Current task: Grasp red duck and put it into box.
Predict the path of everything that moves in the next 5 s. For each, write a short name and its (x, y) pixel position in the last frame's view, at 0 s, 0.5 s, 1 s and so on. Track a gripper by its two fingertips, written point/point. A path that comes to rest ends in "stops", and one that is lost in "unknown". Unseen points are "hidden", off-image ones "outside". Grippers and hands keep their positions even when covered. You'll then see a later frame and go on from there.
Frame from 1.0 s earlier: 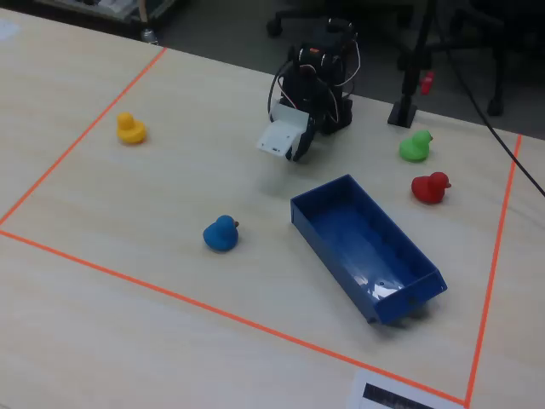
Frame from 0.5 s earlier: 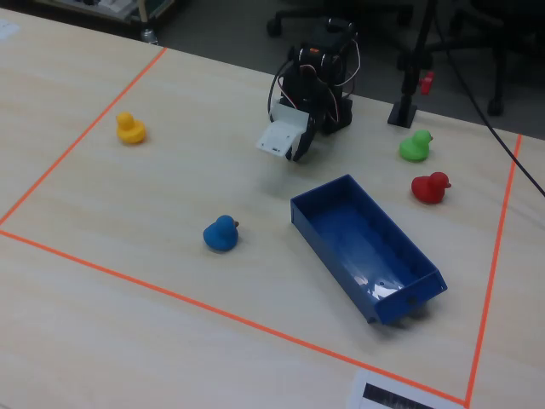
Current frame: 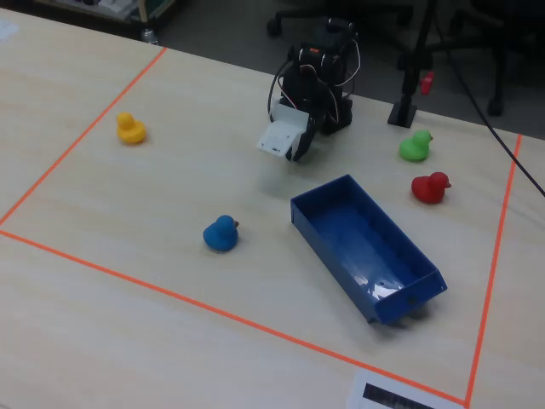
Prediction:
black robot gripper: (289, 159)/(295, 161) (289, 159)/(295, 161) (289, 159)/(295, 161) (289, 159)/(295, 161) (320, 152)/(336, 151) (359, 142)/(387, 138) (398, 133)/(439, 124) (412, 149)/(461, 138) (421, 171)/(476, 158) (423, 175)/(478, 163) (420, 180)/(475, 169)

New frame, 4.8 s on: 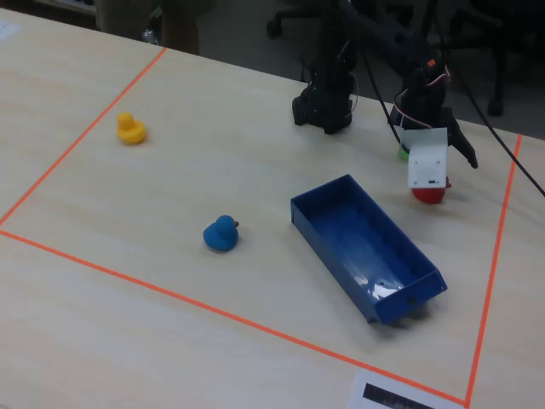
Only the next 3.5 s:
red duck: (430, 188) (431, 189) (432, 190) (429, 187) (409, 174) (392, 197) (374, 220) (360, 239)
black robot gripper: (421, 179)/(476, 168) (420, 183)/(474, 172) (420, 186)/(466, 178) (420, 184)/(445, 181) (397, 165)/(423, 164) (367, 161)/(387, 160) (337, 156)/(351, 156) (313, 153)/(322, 153)

